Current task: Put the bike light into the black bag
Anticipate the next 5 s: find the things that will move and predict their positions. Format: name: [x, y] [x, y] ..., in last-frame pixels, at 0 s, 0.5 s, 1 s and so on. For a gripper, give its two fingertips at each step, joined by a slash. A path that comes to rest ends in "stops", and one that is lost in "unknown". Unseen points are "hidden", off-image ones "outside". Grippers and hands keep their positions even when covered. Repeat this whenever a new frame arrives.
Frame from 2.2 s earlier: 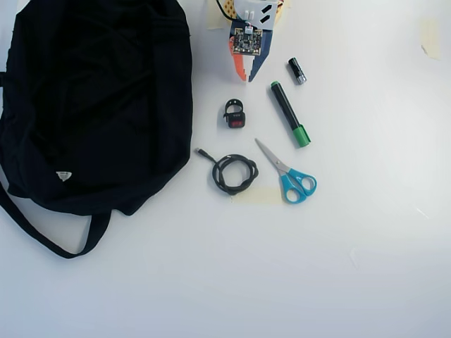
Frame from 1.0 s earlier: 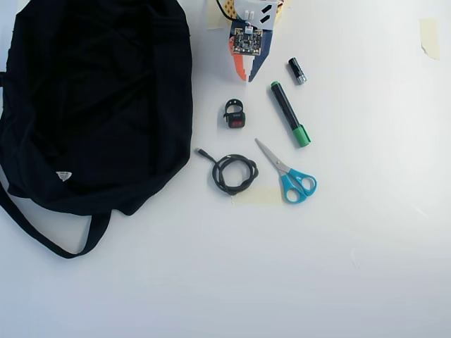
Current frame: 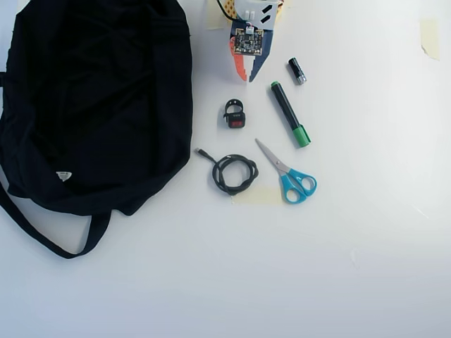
orange and blue gripper: [245, 80]/[250, 82] [256, 97]/[261, 98] [270, 137]/[276, 138] [283, 177]/[291, 178] [273, 191]/[282, 192] [263, 205]/[272, 206] [252, 187]/[260, 189] [255, 144]/[261, 143] [260, 108]/[265, 99] [252, 111]/[256, 100] [244, 114]/[247, 101]

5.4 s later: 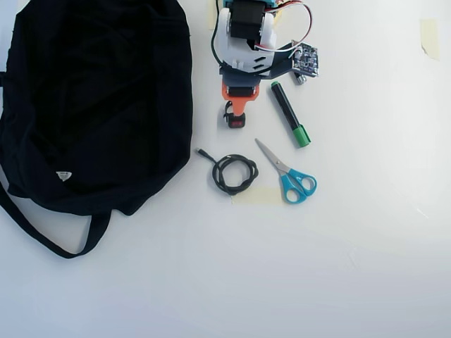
orange and blue gripper: [237, 116]/[240, 102] [243, 123]/[245, 108] [242, 127]/[244, 112] [241, 128]/[243, 112] [239, 134]/[241, 110] [237, 137]/[240, 110] [236, 136]/[238, 111] [234, 134]/[236, 113] [232, 131]/[235, 114] [234, 122]/[237, 108] [238, 112]/[245, 100]

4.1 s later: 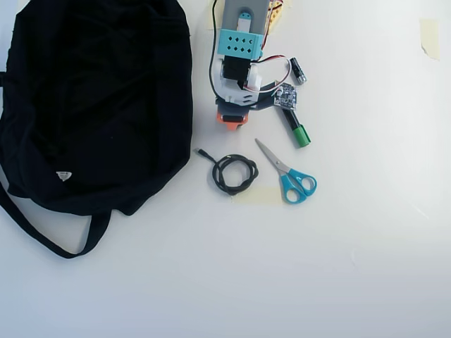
black bike light with strap: [235, 115] hidden hidden [266, 91] [244, 98] [176, 84] [124, 66] [119, 65] stops
orange and blue gripper: [232, 130]/[235, 114] [234, 120]/[238, 107] [240, 109]/[249, 98] [248, 101]/[267, 92] [223, 102]/[245, 100] [159, 80]/[179, 86] [113, 52]/[129, 68] [109, 42]/[128, 60] [164, 57]/[182, 67] [237, 63]/[248, 66] [259, 69]/[265, 70]

